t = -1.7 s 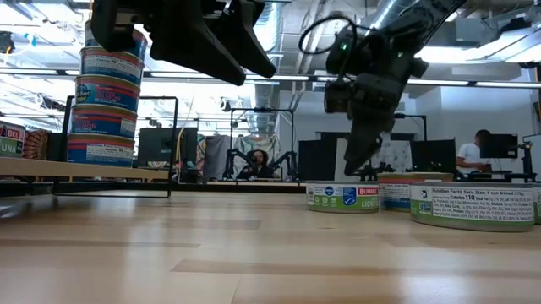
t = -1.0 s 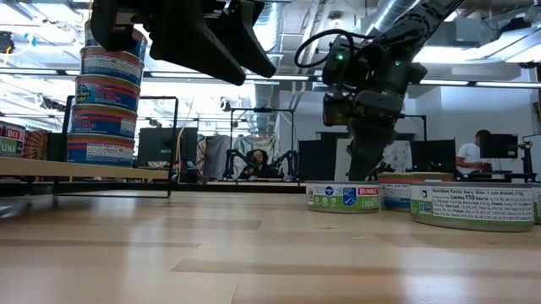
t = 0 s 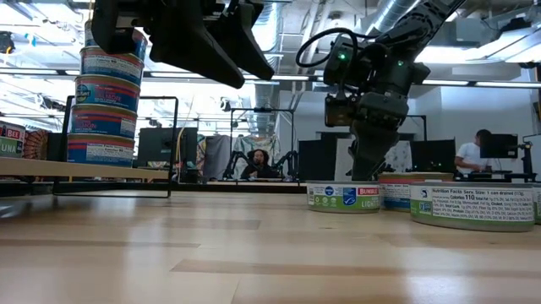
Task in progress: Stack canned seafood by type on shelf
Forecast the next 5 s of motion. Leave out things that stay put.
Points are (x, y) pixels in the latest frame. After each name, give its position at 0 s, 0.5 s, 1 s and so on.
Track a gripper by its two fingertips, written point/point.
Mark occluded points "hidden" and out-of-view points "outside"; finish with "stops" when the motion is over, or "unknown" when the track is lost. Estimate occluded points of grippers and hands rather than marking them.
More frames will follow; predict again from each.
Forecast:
green tuna can: (342, 198) (341, 198) (340, 198) (339, 198) (340, 198) (340, 198) (346, 195) (373, 180) (383, 174) (375, 174) (370, 174)
blue and pink salmon can: (415, 192) (420, 192) (423, 193) (437, 193) (465, 193) (467, 193) (467, 193) (470, 193) stops
robot's left gripper: (268, 76)/(244, 84) (264, 80)/(239, 88) (264, 83)/(240, 91) (262, 85)/(237, 93) (261, 90)/(236, 99) (260, 91)/(236, 99) (259, 92)/(235, 100) (261, 92)/(236, 101) (277, 77)/(259, 75) (302, 62)/(296, 56) (294, 44)/(292, 27)
robot's right gripper: (354, 182)/(353, 191) (359, 206)/(361, 210) (355, 175)/(350, 182) (362, 190)/(358, 192) (359, 190)/(358, 190) (360, 176)/(352, 180) (373, 185)/(364, 187) (394, 214)/(385, 210) (382, 159)/(375, 163) (375, 167)/(375, 169) (356, 160)/(367, 164)

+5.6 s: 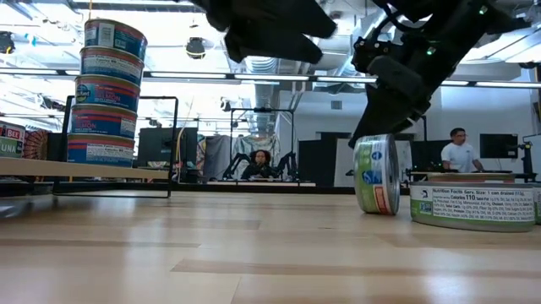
green tuna can: (376, 174) (379, 175) (378, 174) (376, 174) (382, 174) (369, 150) (350, 127) (337, 113) (325, 99) (304, 76) (288, 62)
robot's left gripper: (320, 56)/(331, 34) (321, 86)/(338, 77) (315, 99)/(322, 99) (286, 96)/(291, 94) (278, 107)/(285, 102) (286, 90)/(300, 78) (284, 91)/(302, 82) (290, 93)/(310, 84) (290, 81)/(309, 70) (284, 81)/(306, 72) (290, 78)/(298, 76)
robot's right gripper: (353, 146)/(362, 149) (363, 116)/(374, 123) (386, 83)/(367, 97) (398, 119)/(350, 124) (425, 173)/(367, 174) (384, 144)/(365, 145) (343, 77)/(328, 82) (336, 80)/(323, 82) (333, 85)/(322, 85) (315, 57)/(304, 59) (317, 54)/(305, 60)

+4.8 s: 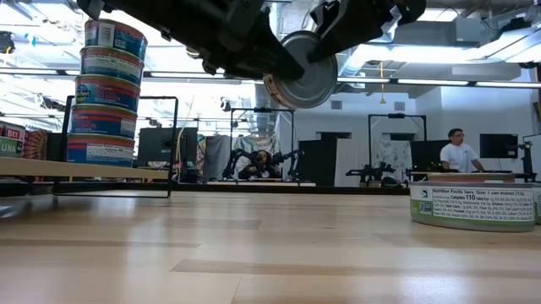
green tuna can: (300, 70) (270, 51) (105, 23) (7, 9) (5, 23) (6, 52) (5, 68) (5, 77) (5, 89) (5, 95) (4, 103)
robot's left gripper: (288, 78)/(300, 74) (262, 58)/(266, 52) outside outside outside outside outside outside outside outside outside
robot's right gripper: (313, 55)/(304, 58) (330, 22)/(312, 35) outside/(330, 15) outside/(304, 14) outside outside stops

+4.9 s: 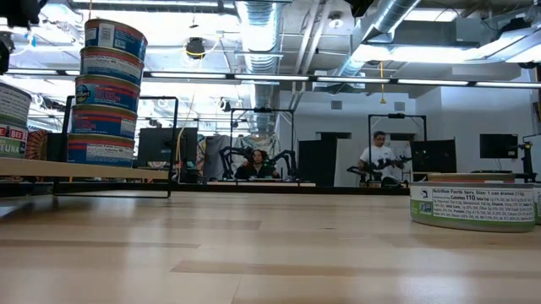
green tuna can: (473, 206) (473, 206) (473, 206) (473, 206) (473, 206) (392, 207) (367, 208) stops
robot's right gripper: outside outside outside/(310, 8) (398, 88)/(383, 111) (472, 167)/(437, 168) (372, 178)/(351, 173) (360, 126)/(344, 142) (385, 167)/(370, 179) (376, 182)/(375, 183) (376, 184)/(376, 184) (384, 178)/(381, 181)

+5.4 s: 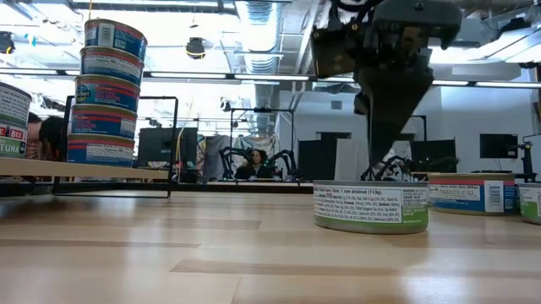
green tuna can: (370, 206) (370, 206) (369, 206) (373, 206) (393, 207) (387, 187) (366, 174) (363, 174) (372, 174) (386, 167) (319, 58)
robot's right gripper: (378, 159)/(376, 163) (386, 182)/(384, 183) (387, 173)/(385, 175) (395, 182)/(393, 184) (410, 205)/(409, 206) (405, 208)/(405, 208) (402, 188)/(403, 188) (394, 111)/(388, 115) (389, 140)/(368, 139) (395, 179)/(382, 174) (306, 49)/(302, 53)

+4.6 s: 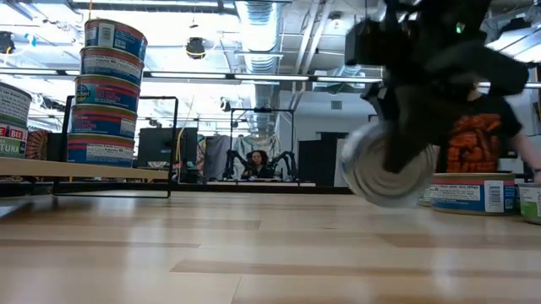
green tuna can: (388, 165) (302, 31) (288, 8) (277, 0) hidden hidden (34, 30) (8, 53) (10, 56) (6, 60) (3, 64)
robot's left gripper: outside outside outside outside outside outside (25, 16)/outside outside outside outside outside
robot's right gripper: (391, 168)/(380, 165) (297, 31)/(294, 36) outside outside outside outside outside (278, 0)/(284, 21) outside outside outside

